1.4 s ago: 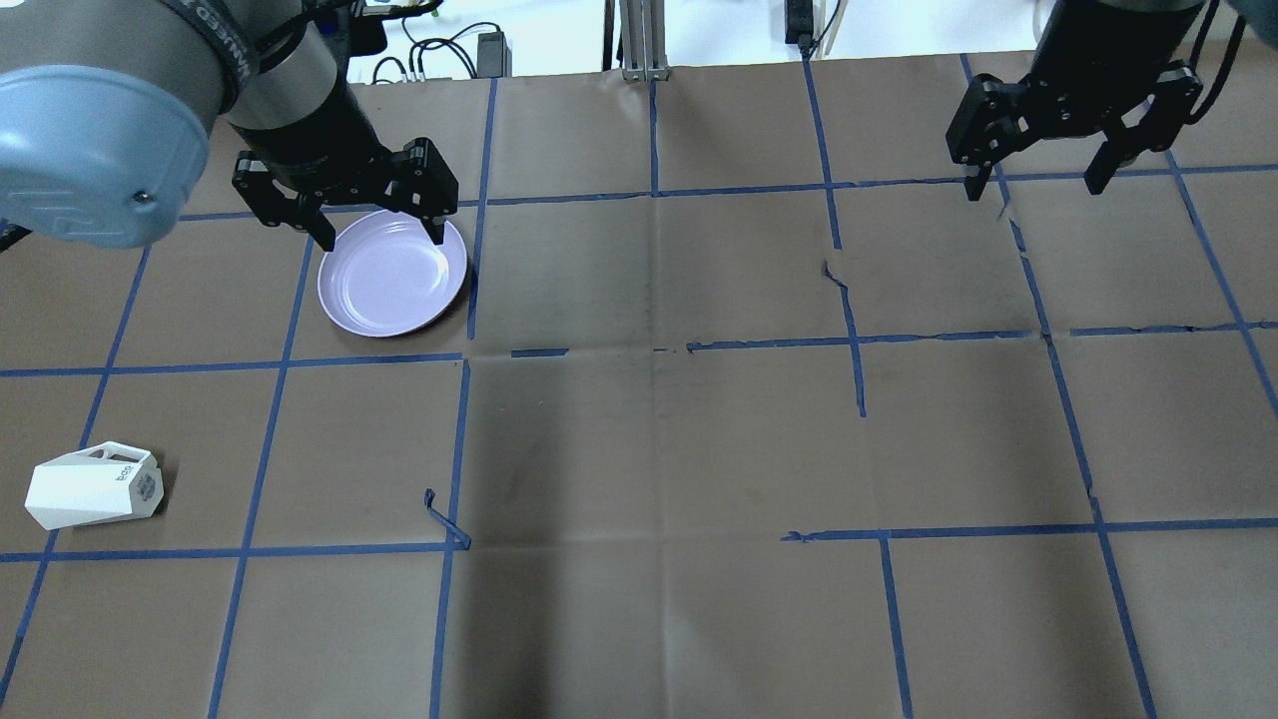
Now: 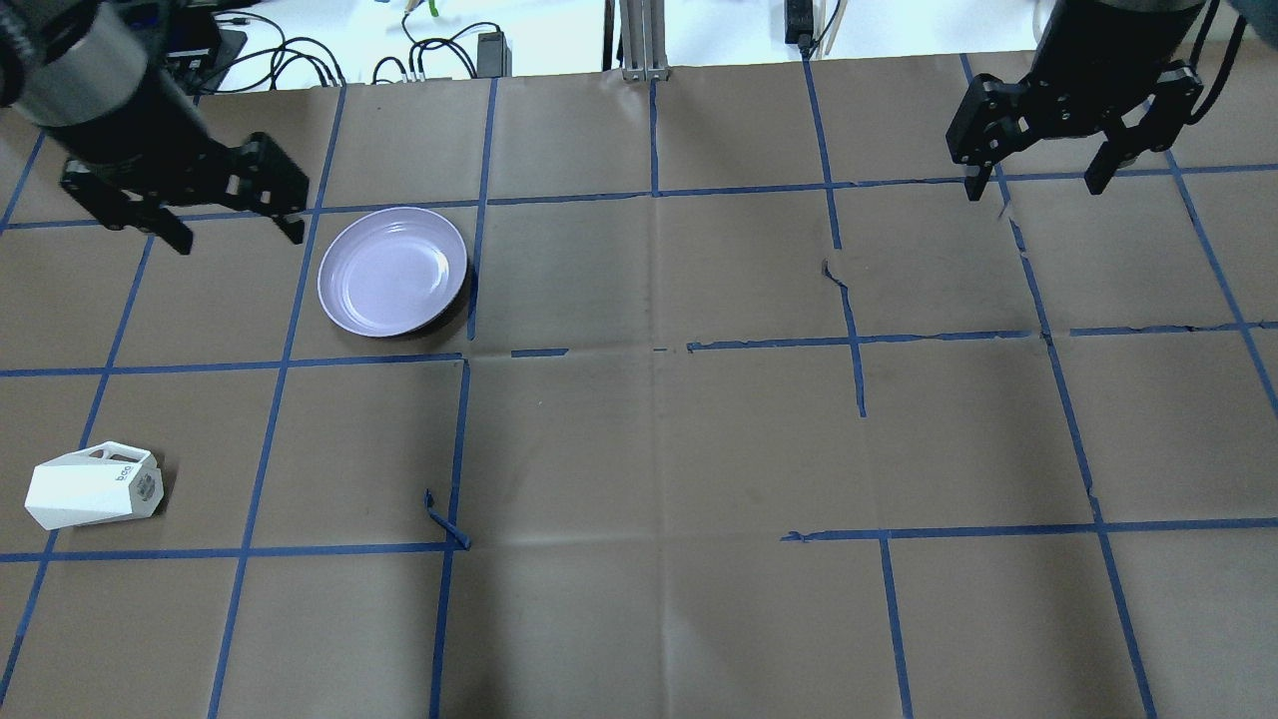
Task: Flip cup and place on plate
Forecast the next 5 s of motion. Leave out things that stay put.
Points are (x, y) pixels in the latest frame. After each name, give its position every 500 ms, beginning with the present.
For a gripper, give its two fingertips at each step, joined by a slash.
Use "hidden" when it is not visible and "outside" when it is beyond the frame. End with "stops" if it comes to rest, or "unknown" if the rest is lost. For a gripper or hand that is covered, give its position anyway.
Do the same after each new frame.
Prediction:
white faceted cup: (94, 485) (94, 485) (94, 485) (94, 485) (94, 485) (94, 485) (94, 485) (93, 485) (92, 484) (79, 477) (39, 450)
robot's left gripper: (148, 248)/(251, 240) outside outside outside outside (21, 487)/(13, 475) (69, 490)/(44, 473) (78, 485)/(55, 471) (68, 476)/(61, 471) (52, 465)/(50, 464) outside

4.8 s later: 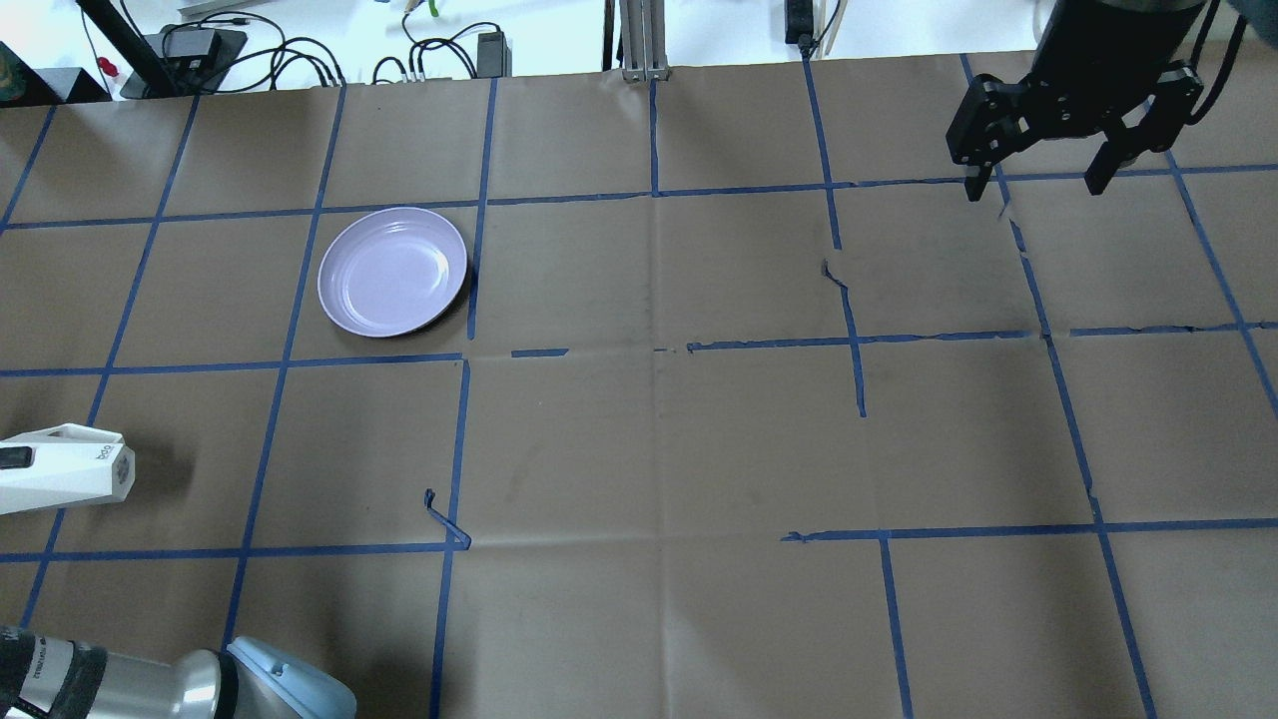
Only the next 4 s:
white faceted cup: (58, 467) (2, 417) (41, 324) (145, 263) (253, 204) (328, 198) (372, 241) stops
robot's left gripper: (8, 446)/(6, 444) outside outside (157, 198)/(161, 196) (301, 149)/(304, 149) (366, 185)/(370, 186) (404, 237)/(407, 237) (387, 231)/(414, 236) (320, 197)/(396, 210)

